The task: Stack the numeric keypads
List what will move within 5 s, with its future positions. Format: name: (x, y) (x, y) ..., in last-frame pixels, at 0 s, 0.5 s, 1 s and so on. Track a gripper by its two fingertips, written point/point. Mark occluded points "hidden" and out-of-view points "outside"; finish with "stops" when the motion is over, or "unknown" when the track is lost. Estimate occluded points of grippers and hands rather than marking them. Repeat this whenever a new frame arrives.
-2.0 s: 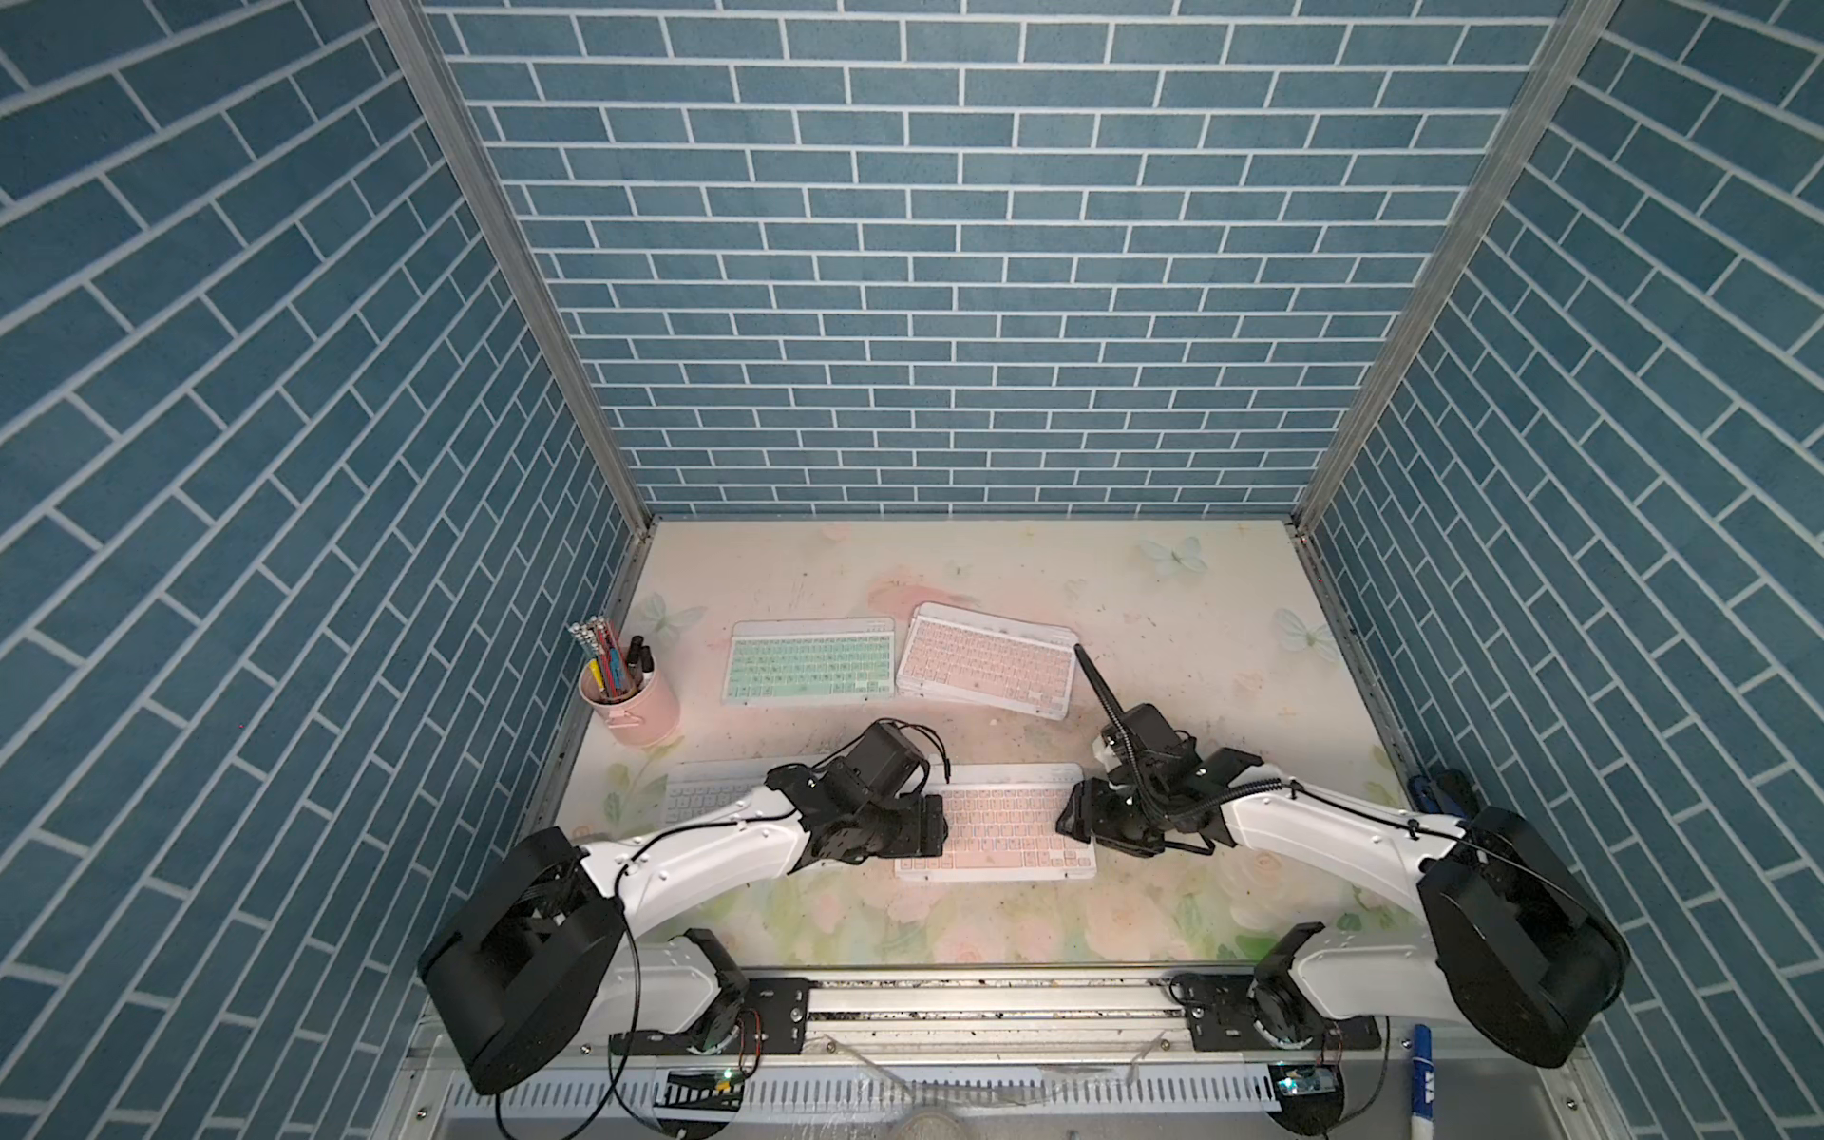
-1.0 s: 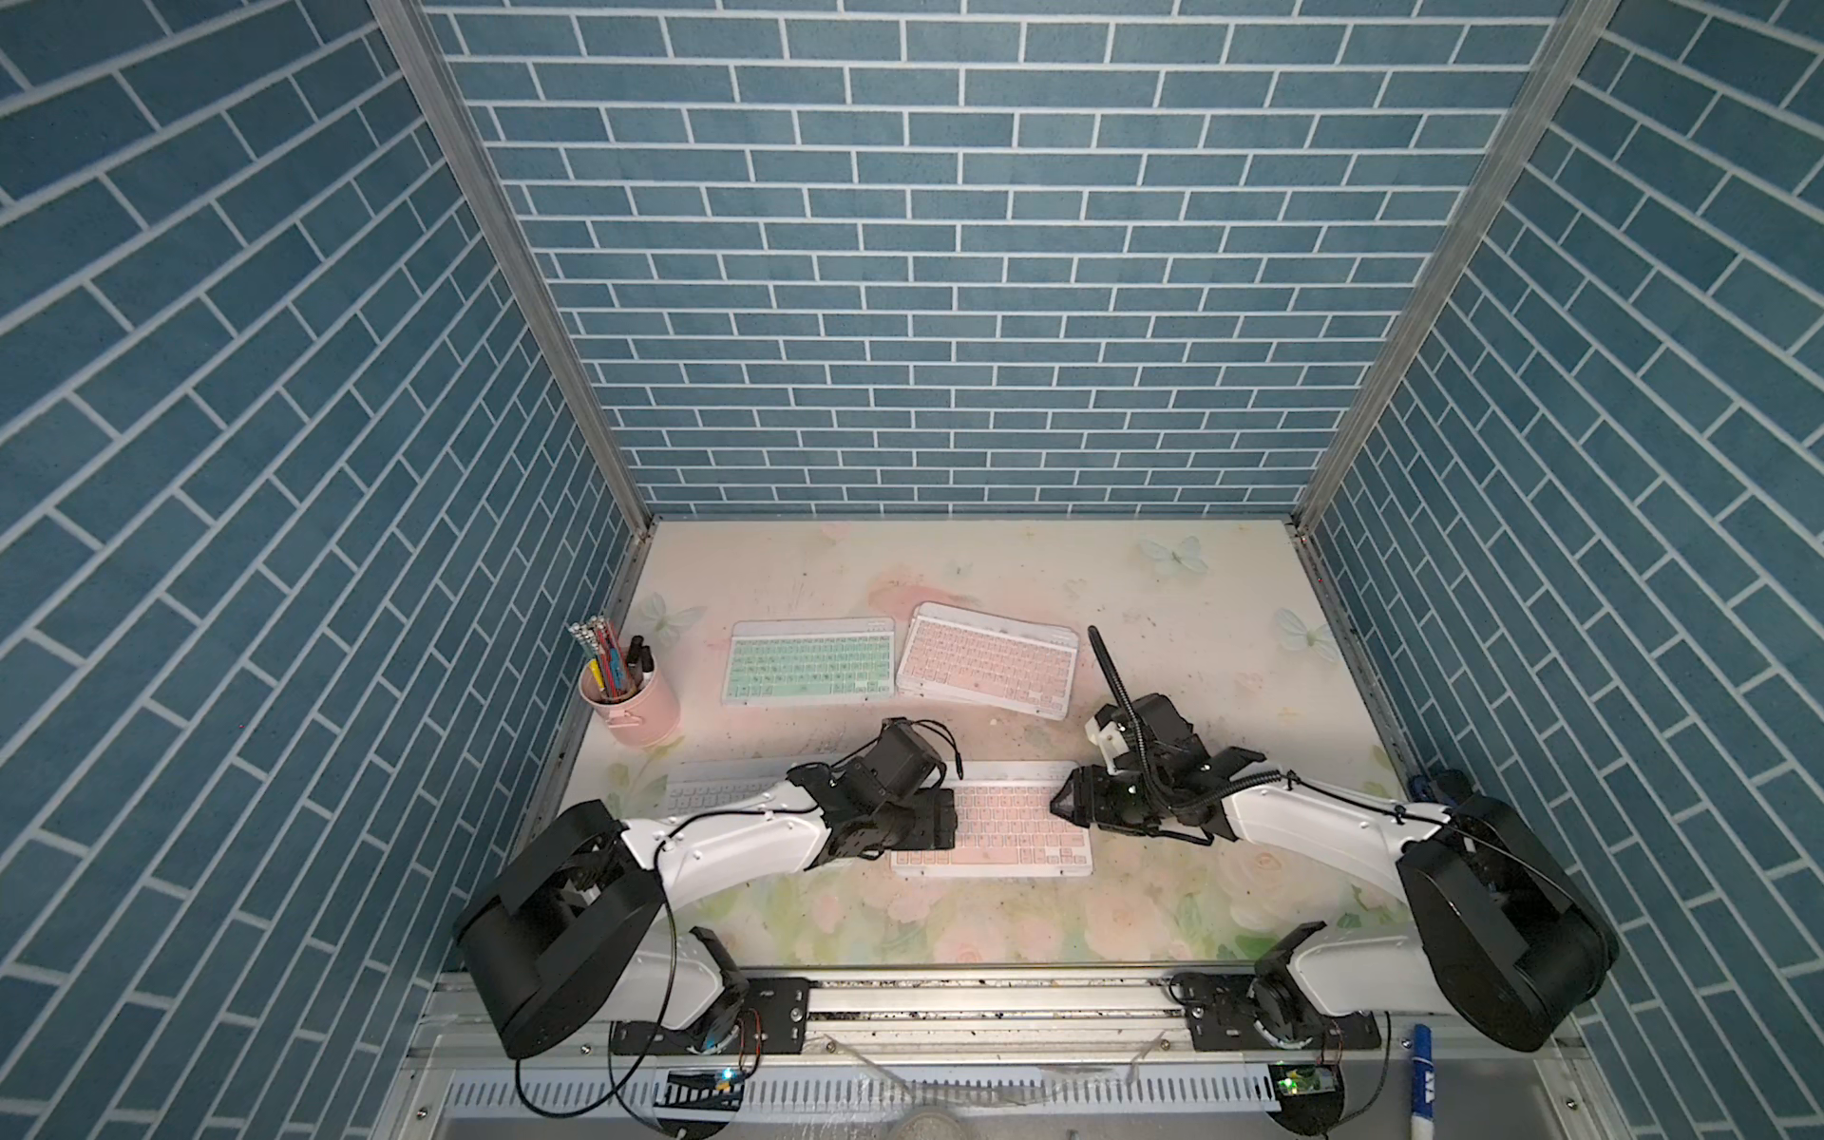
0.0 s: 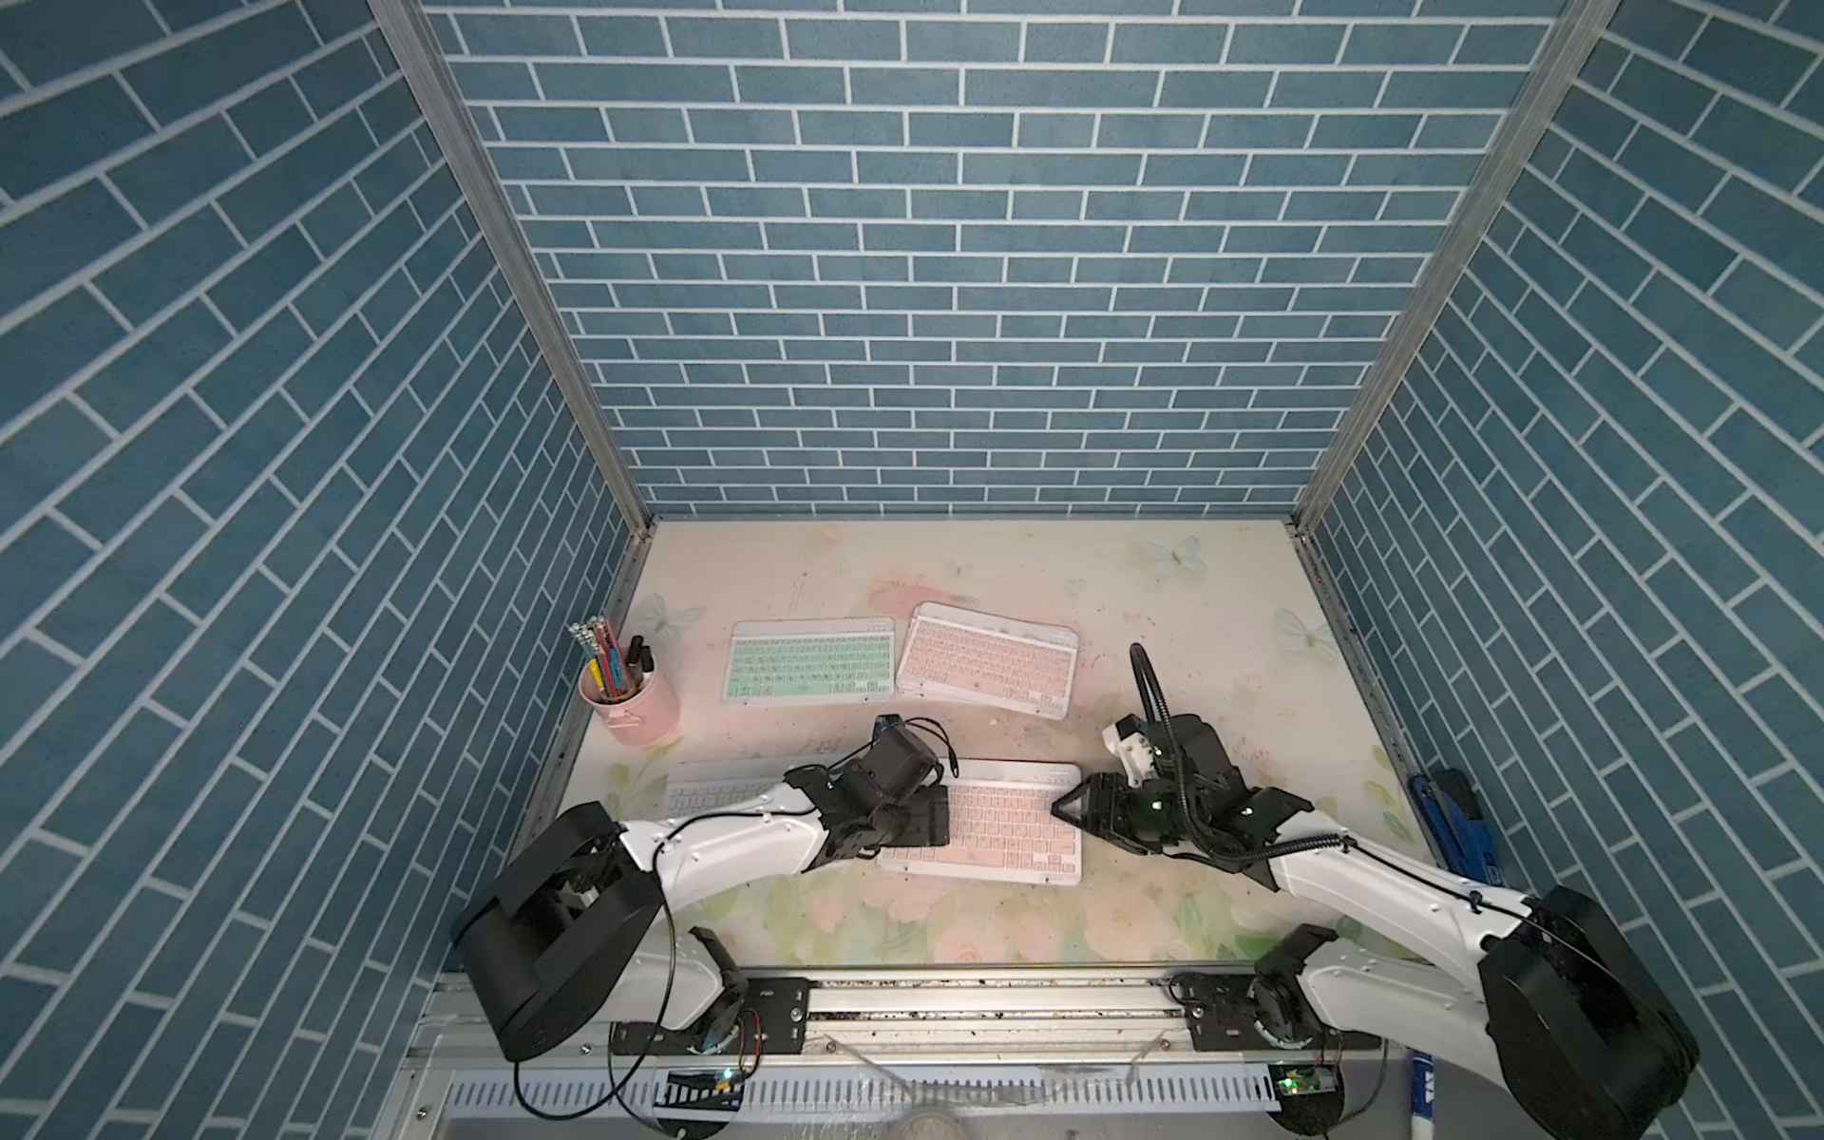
pink keyboard: (983, 818) (972, 815) (992, 819) (999, 821) (1004, 812) (1014, 762) (1011, 677) (1007, 633) (1000, 635) stops
robot's left gripper: (888, 820)/(949, 817) (881, 823)/(942, 821) (907, 834)/(966, 833) (904, 832)/(963, 831) (896, 826)/(957, 824) (866, 796)/(929, 788) (840, 785)/(904, 771) stops
robot's right gripper: (1052, 810)/(1077, 823) (1046, 800)/(1066, 812) (1038, 818)/(1053, 827) (1048, 827)/(1054, 830) (1052, 825)/(1053, 826) (1067, 782)/(1068, 782) (1056, 676)/(1057, 677) (1046, 632)/(1047, 633) (1037, 646)/(1038, 647) stops

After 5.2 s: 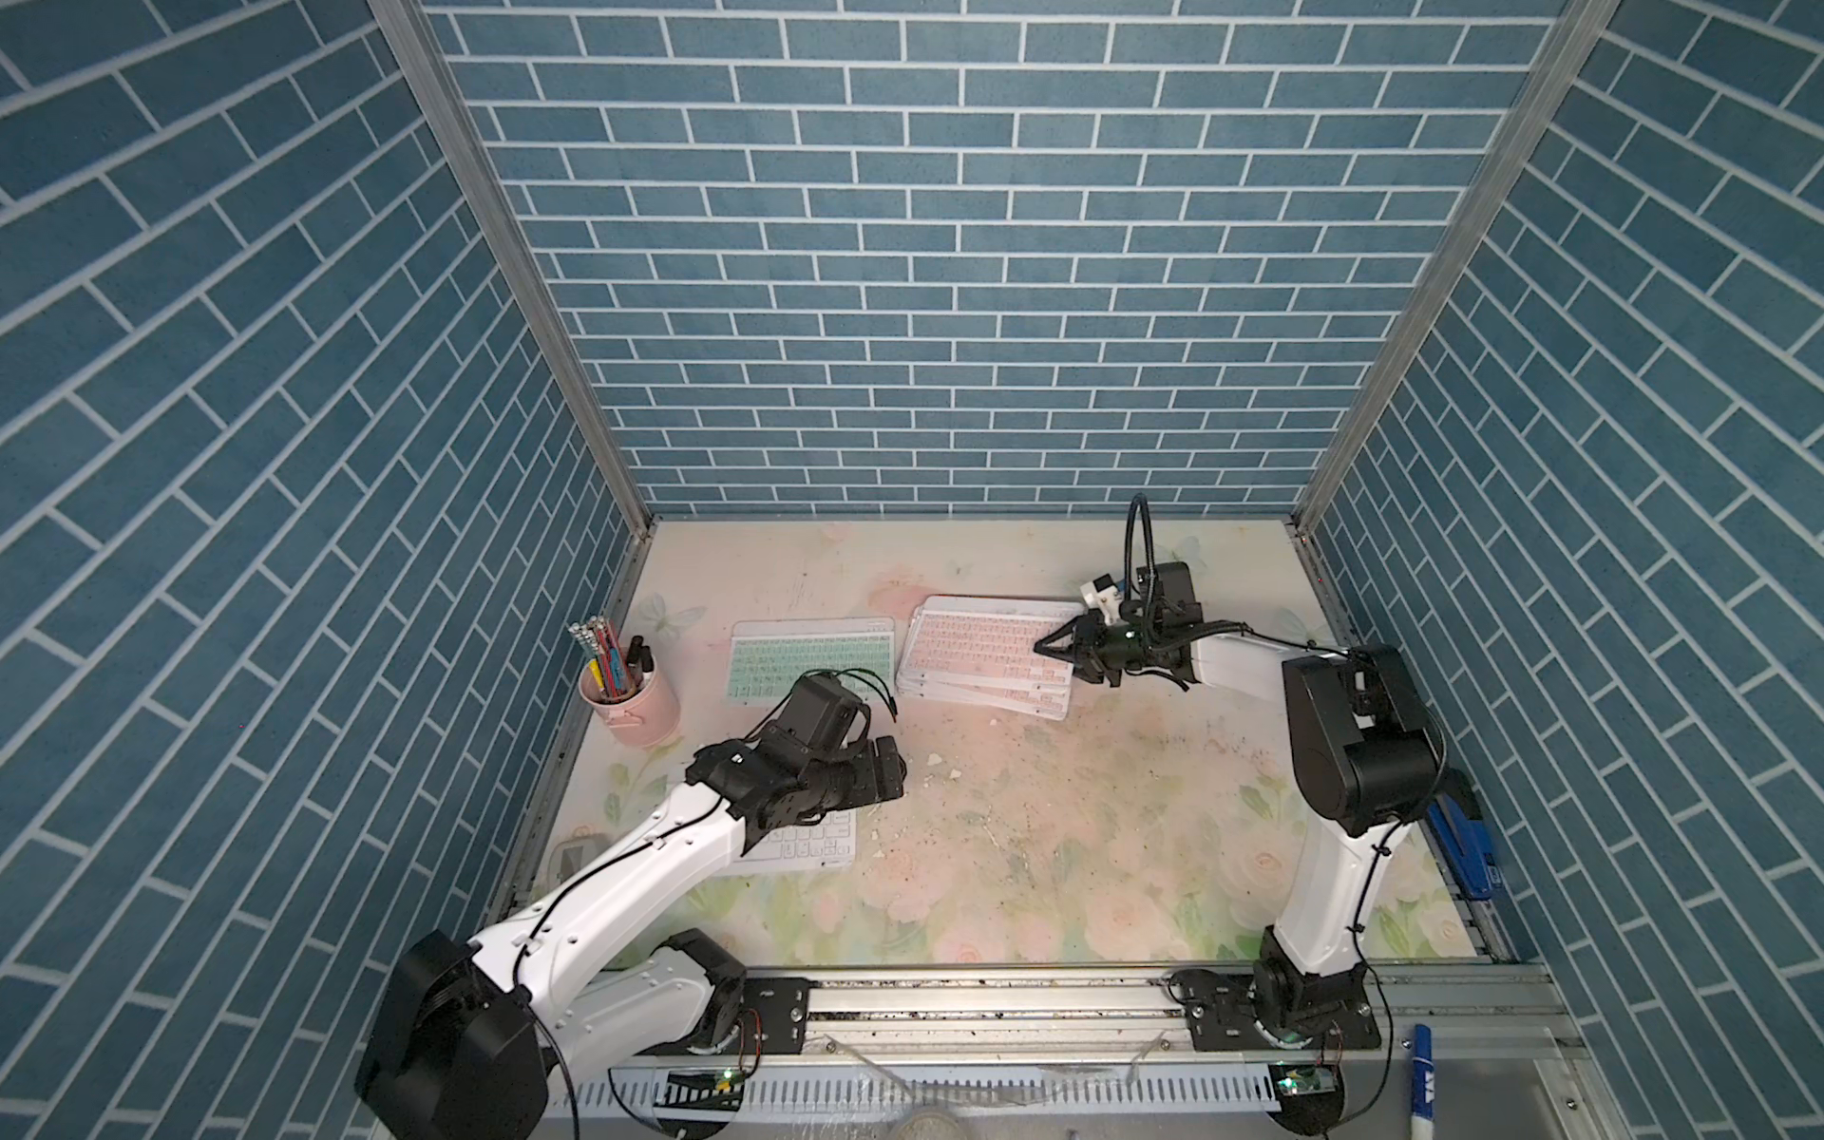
white keyboard: (758, 815) (758, 815) (758, 815) (758, 815) (759, 815) (774, 813) (832, 808) (903, 813) (927, 818) stops
robot's left gripper: (840, 783)/(903, 768) (841, 781)/(903, 766) (839, 787)/(901, 773) (826, 796)/(890, 782) (821, 819)/(884, 809) (839, 802)/(900, 792) (900, 801)/(960, 797) (986, 828)/(1045, 827) (848, 777)/(910, 764) (820, 804)/(882, 792) (823, 810)/(883, 799)
robot's right gripper: (1036, 647)/(1044, 658) (1044, 654)/(1056, 665) (1055, 662)/(1069, 674) (1075, 669)/(1092, 680) (1100, 708)/(1117, 718) (1104, 703)/(1121, 713) (1110, 706)/(1128, 716) (1124, 719)/(1142, 729) (1077, 798)/(1099, 804) (1060, 794)/(1082, 800) (1048, 796)/(1070, 803)

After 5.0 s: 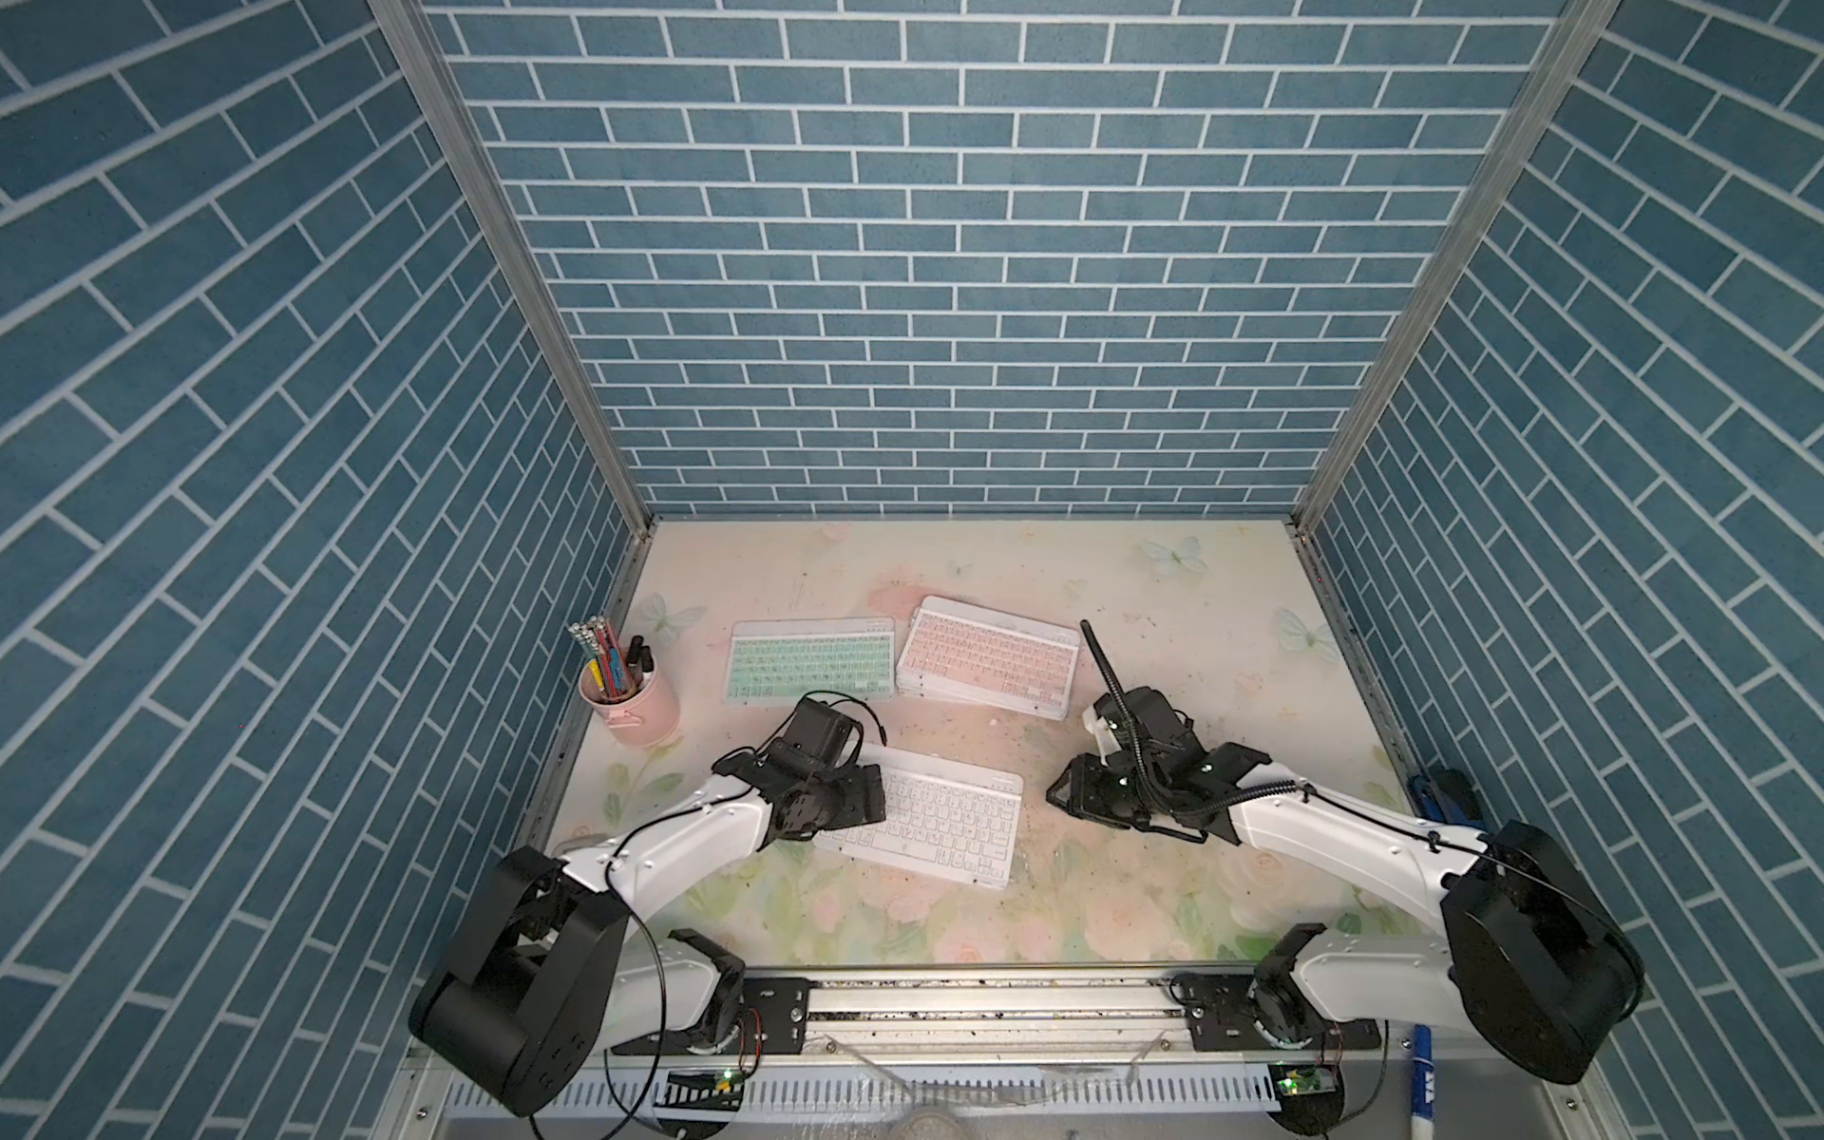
robot's right gripper: (1048, 796)/(1070, 803) (1054, 820)/(1076, 827) (1017, 814)/(1038, 819) (998, 810)/(1018, 817) (986, 803)/(1003, 813) (1013, 795)/(1033, 804) (1016, 803)/(1041, 810) (989, 799)/(1013, 809) (969, 767)/(985, 781) (1029, 774)/(1057, 782) (1028, 789)/(1057, 795)

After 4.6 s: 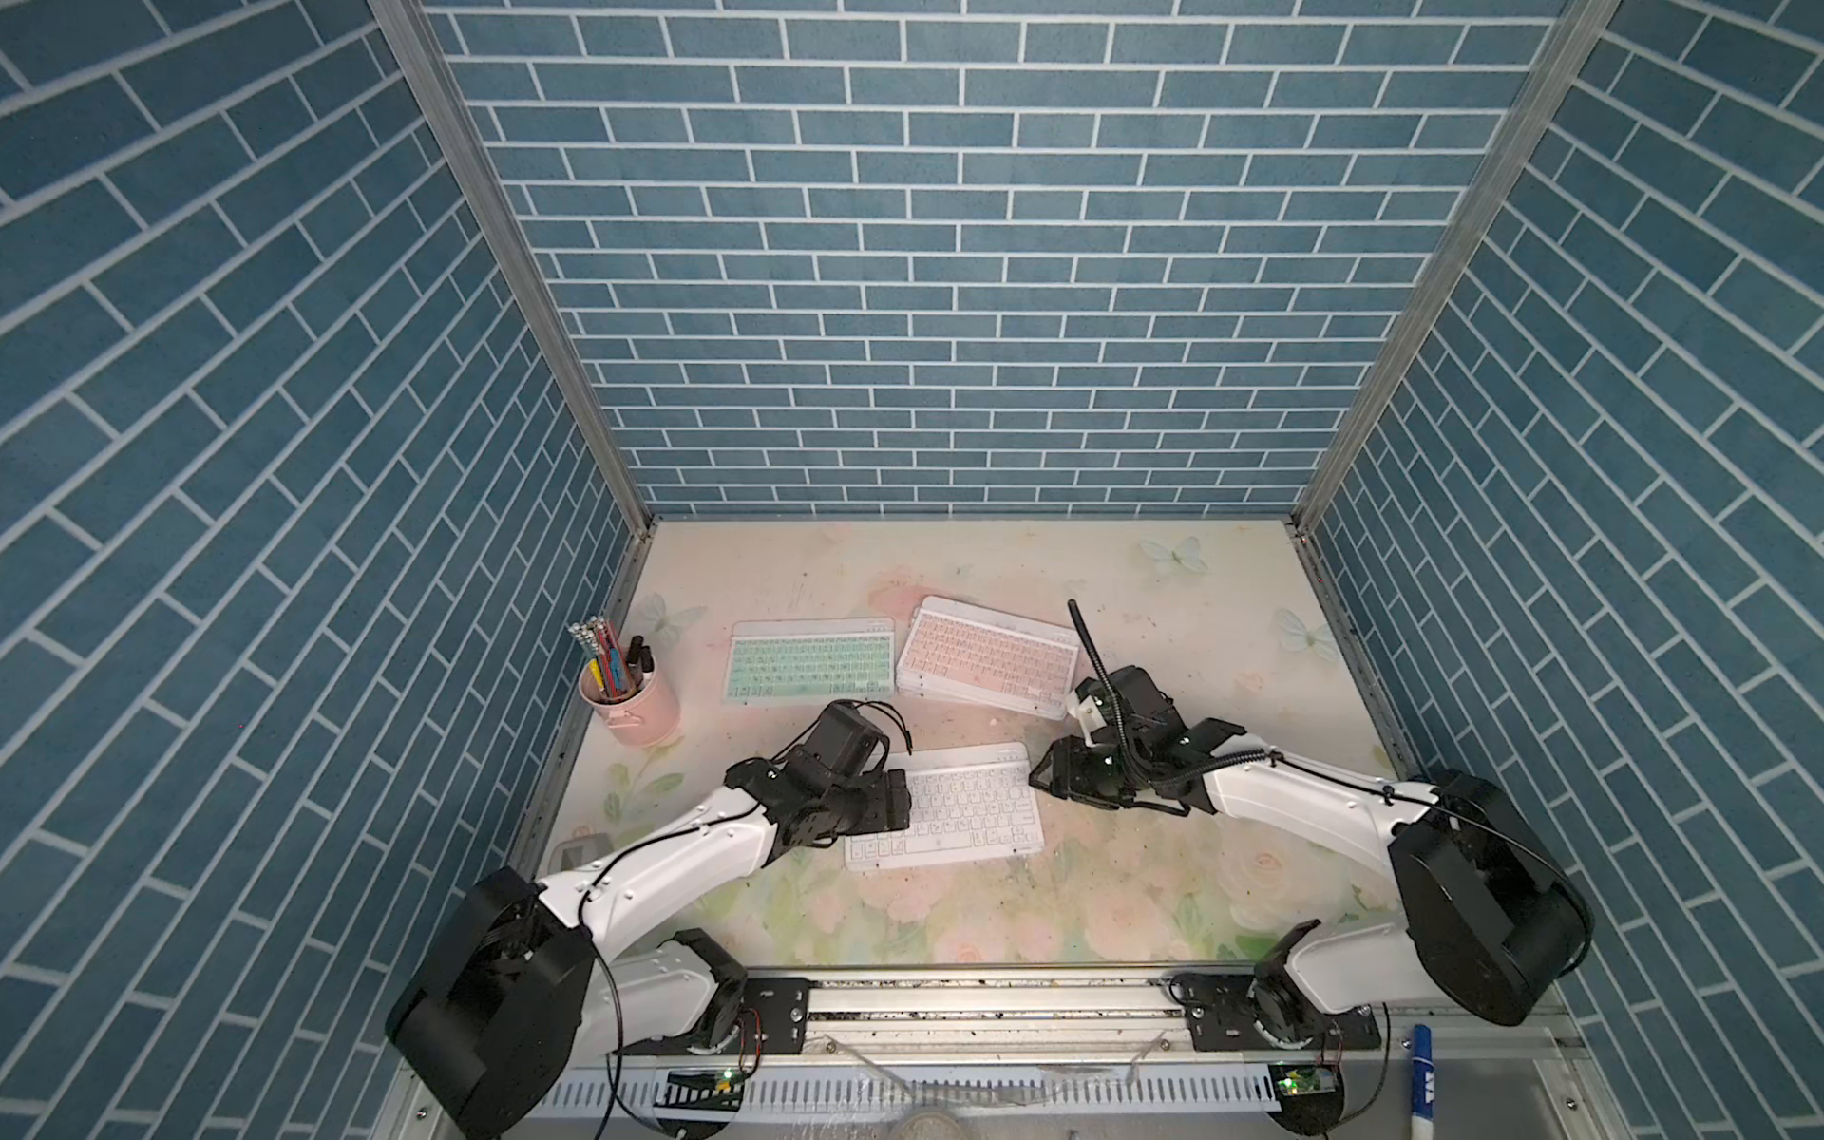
white keyboard: (940, 807) (940, 807) (932, 801) (915, 804) (909, 802) (903, 800) (897, 799) (888, 803) (880, 818) (887, 818) (895, 818)
robot's left gripper: (847, 809)/(909, 802) (852, 811)/(913, 804) (847, 804)/(907, 797) (832, 813)/(894, 806) (836, 807)/(897, 800) (829, 805)/(891, 797) (857, 799)/(917, 793) (865, 802)/(926, 796) (777, 822)/(842, 801) (778, 829)/(842, 812) (803, 826)/(867, 816)
robot's right gripper: (1031, 780)/(1059, 787) (1024, 797)/(1052, 802) (1001, 801)/(1028, 807) (991, 801)/(1013, 812) (984, 793)/(1002, 806) (984, 798)/(992, 805) (978, 788)/(984, 794) (976, 799)/(982, 805) (971, 791)/(978, 797) (988, 824)/(1006, 832) (973, 822)/(994, 829)

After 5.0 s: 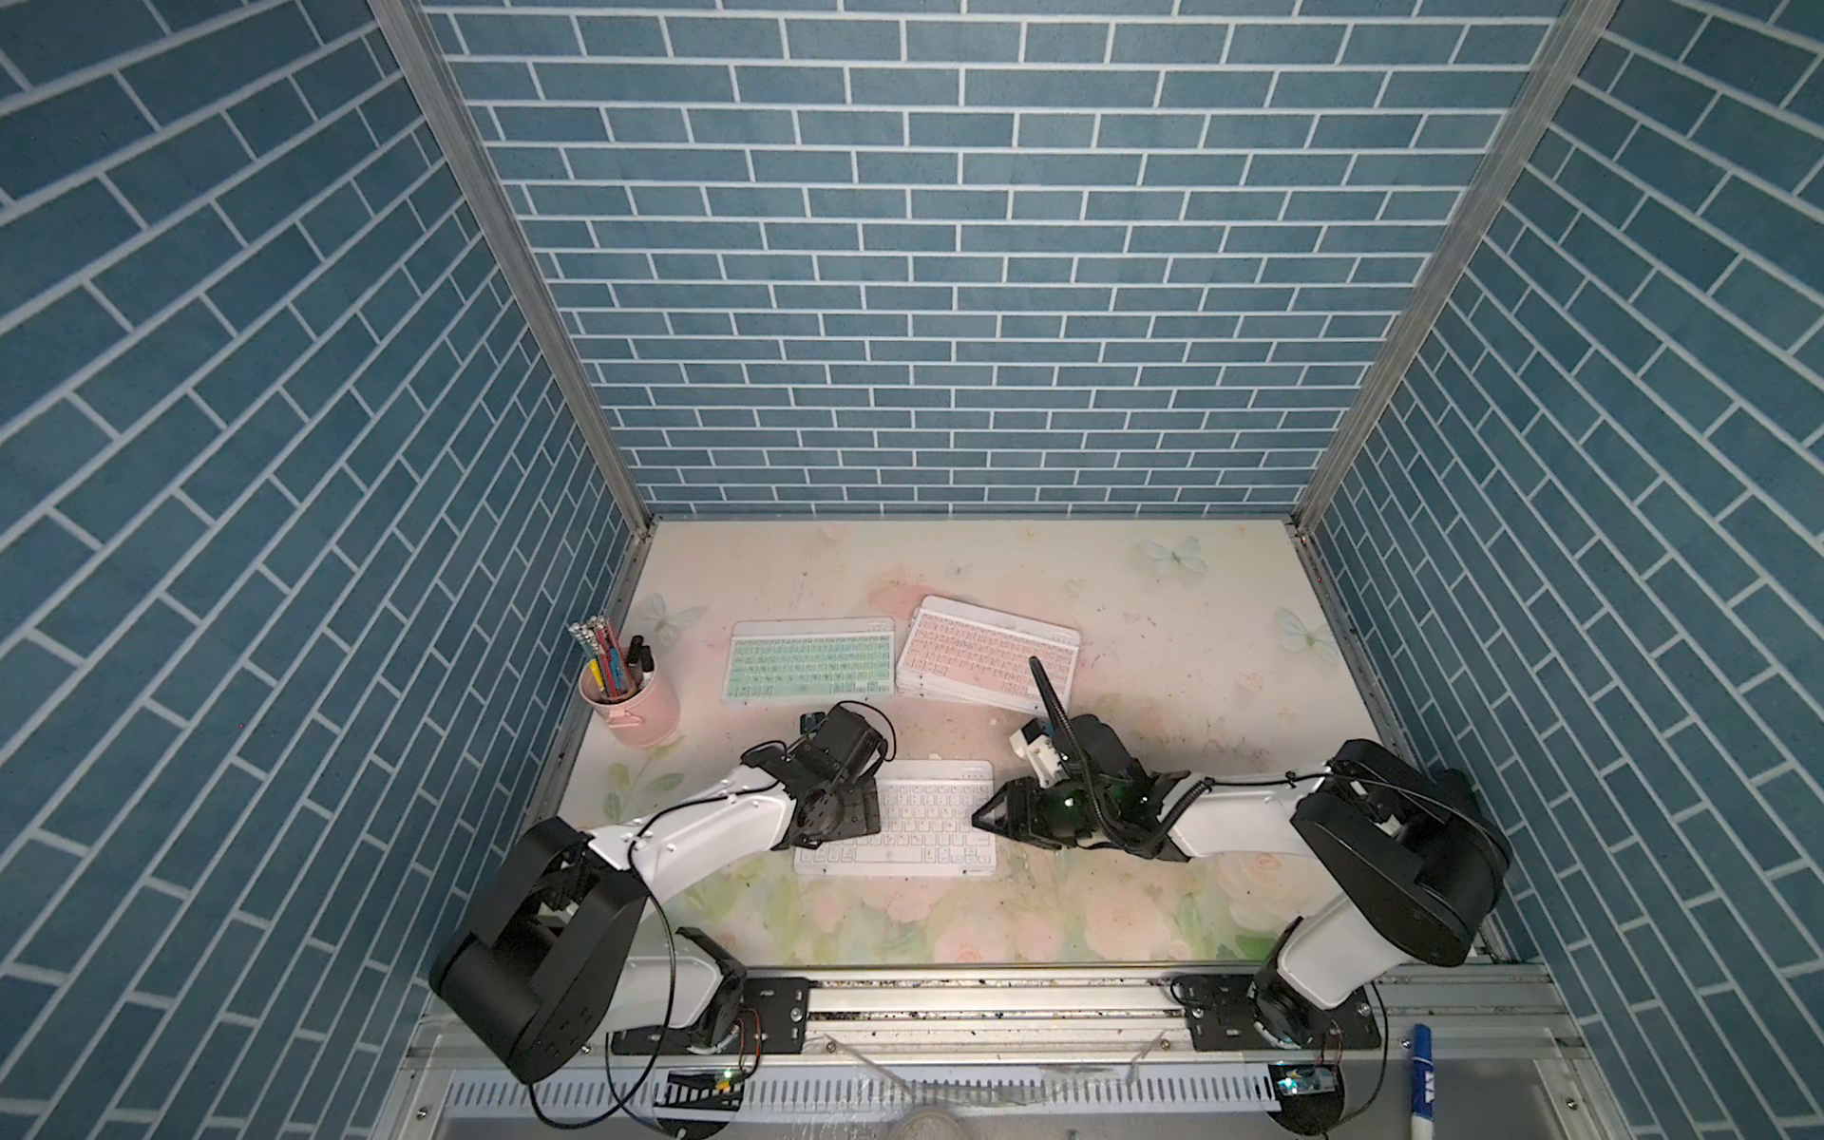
white keyboard: (895, 818) (918, 814) (932, 811) (932, 809) (932, 807) (937, 809) (949, 809) (952, 809) (952, 809) (942, 806) (933, 805)
robot's left gripper: (803, 826)/(867, 816) (808, 825)/(871, 816) (837, 818)/(899, 811) (843, 822)/(904, 815) (839, 821)/(901, 815) (855, 819)/(917, 816) (852, 835)/(915, 831) (852, 836)/(915, 833) (862, 829)/(924, 827) (862, 818)/(924, 816) (850, 811)/(911, 809)
robot's right gripper: (973, 822)/(994, 829) (976, 812)/(994, 824) (978, 786)/(993, 796) (1014, 823)/(1040, 832) (1002, 814)/(1026, 821) (969, 779)/(979, 790) (1027, 797)/(1053, 806) (1034, 814)/(1061, 822) (1030, 813)/(1057, 821) (1003, 807)/(1027, 815) (980, 792)/(992, 805)

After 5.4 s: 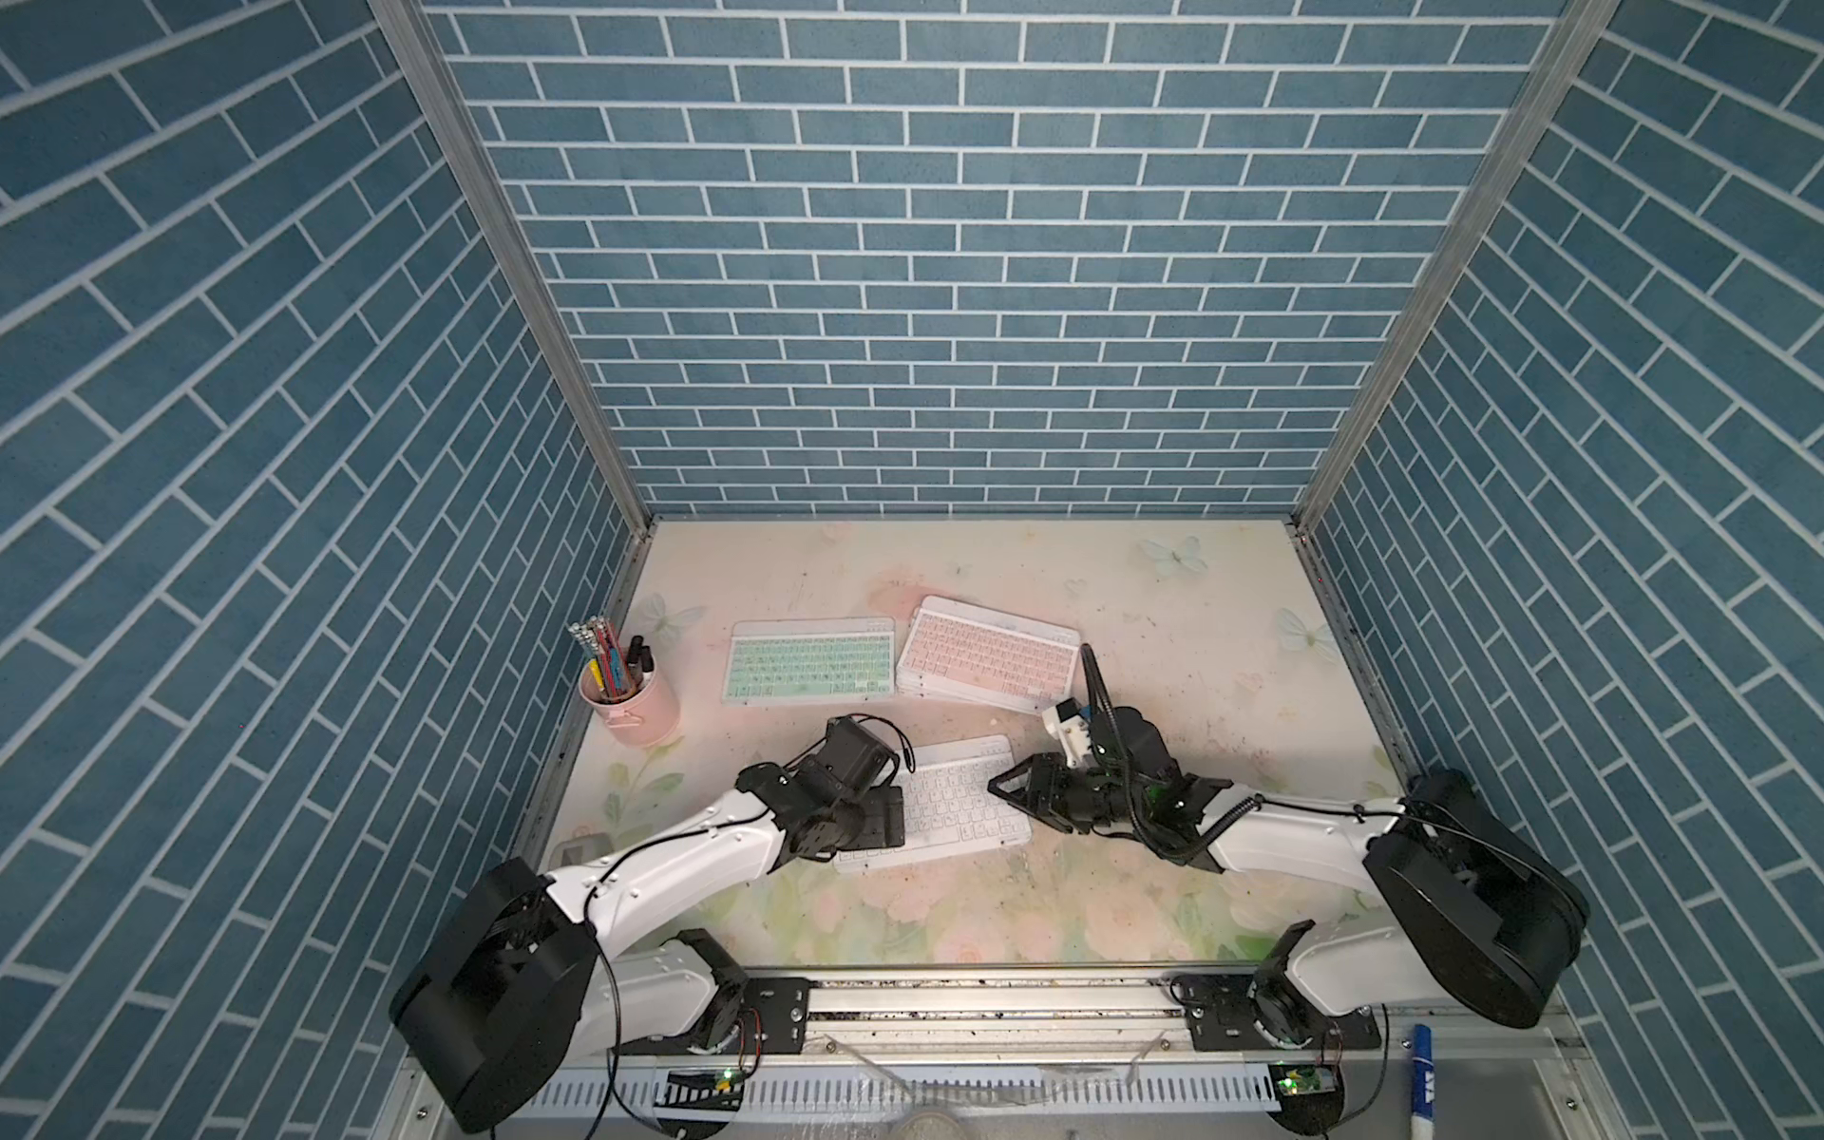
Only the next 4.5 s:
robot's right gripper: (991, 786)/(1008, 797) (1008, 793)/(1034, 801) (988, 789)/(1009, 800) (973, 766)/(987, 778) (1020, 779)/(1047, 784) (989, 789)/(1015, 795) (954, 761)/(967, 773) (1010, 754)/(1037, 758) (996, 785)/(1023, 786) (985, 765)/(1004, 778)

